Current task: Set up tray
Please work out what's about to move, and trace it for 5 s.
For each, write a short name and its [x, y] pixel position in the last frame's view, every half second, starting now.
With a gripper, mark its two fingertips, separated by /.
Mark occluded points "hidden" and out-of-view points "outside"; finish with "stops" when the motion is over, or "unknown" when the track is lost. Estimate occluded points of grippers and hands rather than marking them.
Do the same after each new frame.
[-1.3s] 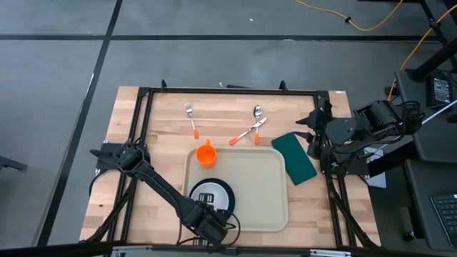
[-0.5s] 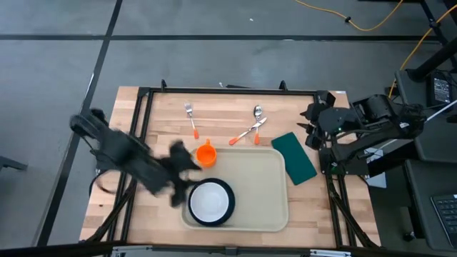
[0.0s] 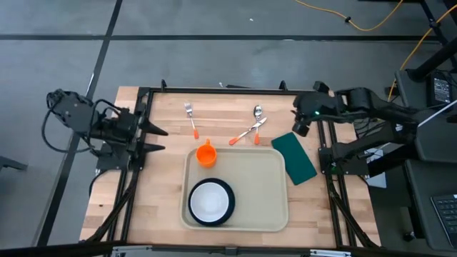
green napkin: [294, 158] [294, 158] [294, 158] [294, 158] [294, 158] [294, 158] [294, 158] [293, 159] [290, 148] [291, 114] [294, 101]
robot's left gripper: [168, 135]/[165, 147] [162, 133]/[159, 143] [165, 124]/[164, 134] [164, 120]/[164, 129] [163, 118]/[164, 127] [166, 119]/[166, 128] [166, 119]/[166, 128] [166, 118]/[167, 127] [167, 120]/[167, 129] [167, 123]/[168, 132] [169, 126]/[168, 136]
robot's right gripper: [292, 111]/[296, 103] [285, 108]/[289, 101] [292, 108]/[296, 103] [293, 125]/[298, 122] [292, 128]/[297, 126] [289, 133]/[294, 131] [289, 137]/[293, 135] [290, 139]/[290, 138] [292, 132]/[292, 132] [297, 96]/[298, 96] [313, 80]/[314, 80]

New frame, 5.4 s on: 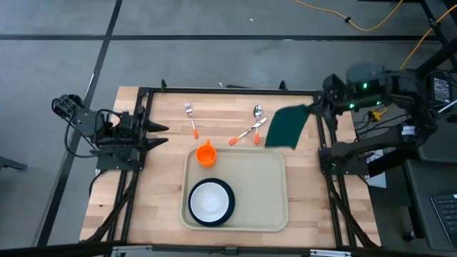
green napkin: [287, 127] [274, 156] [264, 183] [268, 199] [269, 206] [267, 210] [266, 211] [268, 209] [267, 204] [266, 200] [265, 196]
robot's left gripper: [170, 130]/[169, 140] [170, 133]/[169, 143] [170, 135]/[169, 145] [170, 135]/[169, 145] [170, 137]/[168, 147] [170, 136]/[169, 146] [170, 135]/[169, 145] [170, 134]/[169, 145] [173, 137]/[172, 147] [175, 139]/[174, 149] [176, 140]/[175, 150]
robot's right gripper: [304, 111]/[304, 111] [282, 146]/[282, 145] [281, 176]/[282, 175] [281, 195]/[282, 195] [281, 201]/[281, 201] [277, 205]/[277, 205] [278, 210]/[278, 210] [276, 199]/[276, 199] [274, 188]/[274, 188] [270, 178]/[271, 178] [273, 173]/[273, 173]

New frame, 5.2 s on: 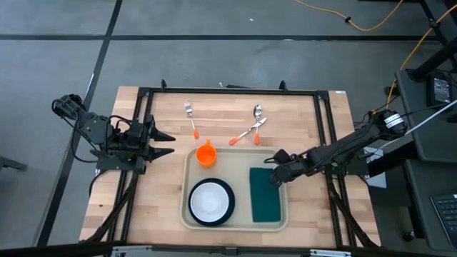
robot's left gripper: [176, 140]/[175, 150] [176, 140]/[175, 150] [176, 140]/[175, 150] [176, 140]/[175, 150] [176, 140]/[175, 150] [174, 135]/[173, 145] [183, 127]/[184, 137] [222, 99]/[225, 106] [243, 111]/[246, 117] [244, 119]/[248, 125] [246, 125]/[250, 130]
robot's right gripper: [272, 174]/[272, 174] [273, 173]/[274, 173] [272, 172]/[274, 171] [270, 174]/[274, 171] [271, 173]/[277, 170] [272, 128]/[277, 121] [295, 107]/[298, 100] [293, 110]/[296, 102] [295, 113]/[298, 104] [298, 112]/[301, 103] [303, 107]/[306, 98]

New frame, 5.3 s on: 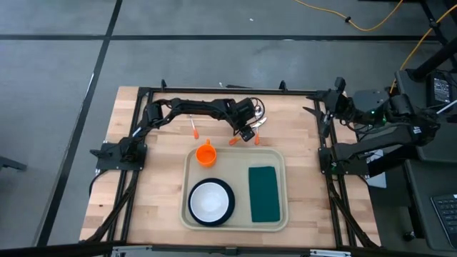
orange-handled knife: [248, 131] [248, 133] [248, 133] [248, 133] [248, 132] [249, 131] [253, 129] [257, 124] [261, 120] [263, 147] [268, 177]
robot's left gripper: [247, 128]/[250, 133] [246, 132]/[250, 137] [244, 134]/[247, 138] [242, 136]/[244, 140] [243, 138]/[243, 138] [247, 134]/[247, 134] [247, 133]/[248, 133] [251, 127]/[252, 128] [261, 127]/[261, 127] [259, 145]/[259, 146] [265, 185]/[266, 186]

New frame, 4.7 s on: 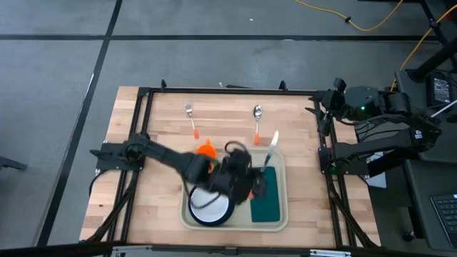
orange-handled knife: [263, 166] [272, 185] [275, 192] [277, 195] [275, 193] stops
robot's left gripper: [262, 170]/[262, 170] [271, 190]/[271, 190] [279, 198]/[280, 198] [272, 195]/[272, 195] [276, 197]/[276, 197] [274, 199]/[275, 198] [274, 199]/[274, 199] [275, 197]/[276, 197] [276, 196]/[277, 196] [275, 195]/[278, 195] [283, 191]/[286, 191]
robot's right gripper: [305, 108]/[308, 100] [304, 113]/[306, 104] [303, 118]/[305, 109] [303, 122]/[303, 113] [303, 123]/[303, 114] [303, 123]/[303, 113] [303, 123]/[303, 114] [303, 123]/[303, 114] [303, 126]/[302, 116] [306, 125]/[305, 116] [306, 128]/[305, 119]

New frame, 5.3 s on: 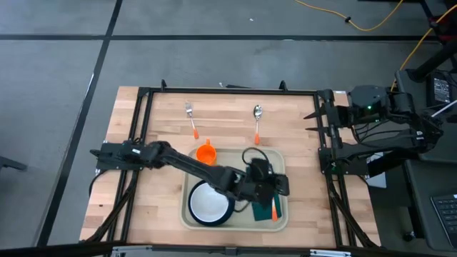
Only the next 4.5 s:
robot's left gripper: [283, 174]/[286, 175] [232, 116]/[235, 119] [194, 90]/[195, 92] [199, 120]/[199, 122] [191, 118]/[191, 120] [173, 107]/[173, 109] [183, 103]/[184, 105] [197, 107]/[198, 108] [197, 102]/[199, 103] [194, 100]/[195, 101]
robot's right gripper: [306, 130]/[304, 120] [294, 125]/[293, 115] [276, 117]/[277, 108] [263, 102]/[266, 93] [248, 95]/[251, 88] [219, 90]/[222, 85] [230, 89]/[233, 83] [250, 87]/[254, 80] [258, 98]/[263, 95] [250, 117]/[256, 116]

